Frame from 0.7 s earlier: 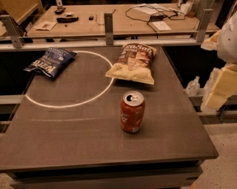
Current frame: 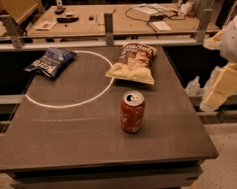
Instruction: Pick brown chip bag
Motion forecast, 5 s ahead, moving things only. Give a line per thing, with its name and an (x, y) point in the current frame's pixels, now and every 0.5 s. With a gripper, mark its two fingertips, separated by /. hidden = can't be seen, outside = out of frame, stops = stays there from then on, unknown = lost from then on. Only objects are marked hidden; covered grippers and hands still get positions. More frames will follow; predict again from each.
robot gripper: (205, 109)/(205, 45) (203, 105)/(219, 50) (203, 100)/(230, 56) (202, 95)/(236, 64) (202, 89)/(236, 72) (196, 82)/(232, 78) (180, 70)/(216, 78) (164, 59)/(200, 79) (151, 51)/(187, 76) (141, 46)/(177, 74) (136, 46)/(171, 74)

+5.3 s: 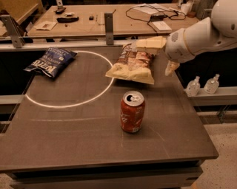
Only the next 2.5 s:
brown chip bag: (134, 64) (134, 64) (133, 64) (130, 63) (125, 62) (125, 62)
robot gripper: (132, 46)/(167, 75) (125, 52)/(160, 80) (120, 56)/(154, 80) (122, 60)/(146, 76) (133, 65)/(136, 70) (138, 66)/(141, 69)

